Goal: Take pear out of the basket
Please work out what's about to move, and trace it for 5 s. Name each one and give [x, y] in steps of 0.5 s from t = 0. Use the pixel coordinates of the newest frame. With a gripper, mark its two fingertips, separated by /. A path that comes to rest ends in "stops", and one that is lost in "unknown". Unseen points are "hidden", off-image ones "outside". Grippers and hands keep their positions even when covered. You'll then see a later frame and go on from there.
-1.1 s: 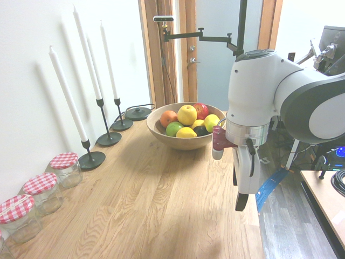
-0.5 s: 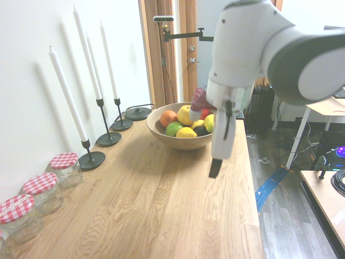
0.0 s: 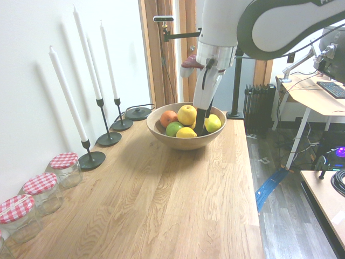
yellow Asian pear: [187, 115] [187, 115] [187, 115] [187, 115] [187, 115] [188, 115] [186, 117] [173, 121] [160, 126] [168, 160] [174, 191]
gripper: [204, 117]/[198, 131] [210, 93]/[201, 102] [198, 93]/[189, 100] [191, 100]/[181, 108] [194, 109]/[184, 116] [191, 114]/[182, 122] [189, 115]/[182, 122] [175, 97]/[168, 104] [161, 125]/[154, 138] [173, 167]/[168, 183] [174, 184]/[168, 201]

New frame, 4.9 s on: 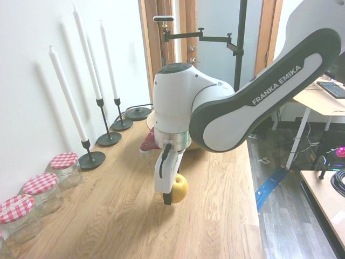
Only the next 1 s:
yellow Asian pear: [174, 188] [176, 201] [180, 204]
gripper: [174, 182]/[168, 199] [176, 194]/[170, 212] [186, 198]/[178, 221]

